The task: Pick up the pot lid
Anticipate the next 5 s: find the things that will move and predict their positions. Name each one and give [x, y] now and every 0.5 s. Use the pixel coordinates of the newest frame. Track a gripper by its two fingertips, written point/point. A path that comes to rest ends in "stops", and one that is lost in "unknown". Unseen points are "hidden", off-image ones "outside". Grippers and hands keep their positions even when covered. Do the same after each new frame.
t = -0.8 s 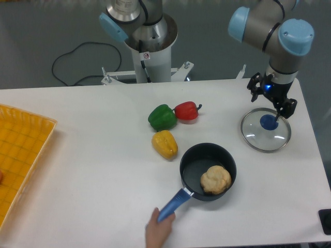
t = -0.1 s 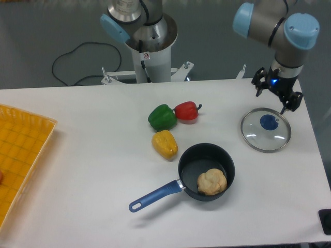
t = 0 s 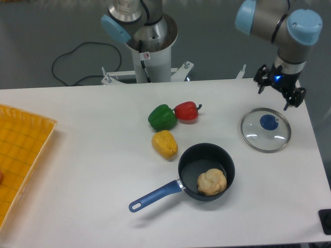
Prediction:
gripper: [285, 108]/[262, 93] [280, 100]/[256, 89] [288, 105]/[263, 94] [287, 129]/[263, 116] [286, 129]/[261, 115] [281, 127]/[258, 113] [283, 129]/[260, 116] [281, 129]/[258, 116] [281, 130]/[258, 117] [277, 130]/[260, 120] [274, 128]/[263, 121]

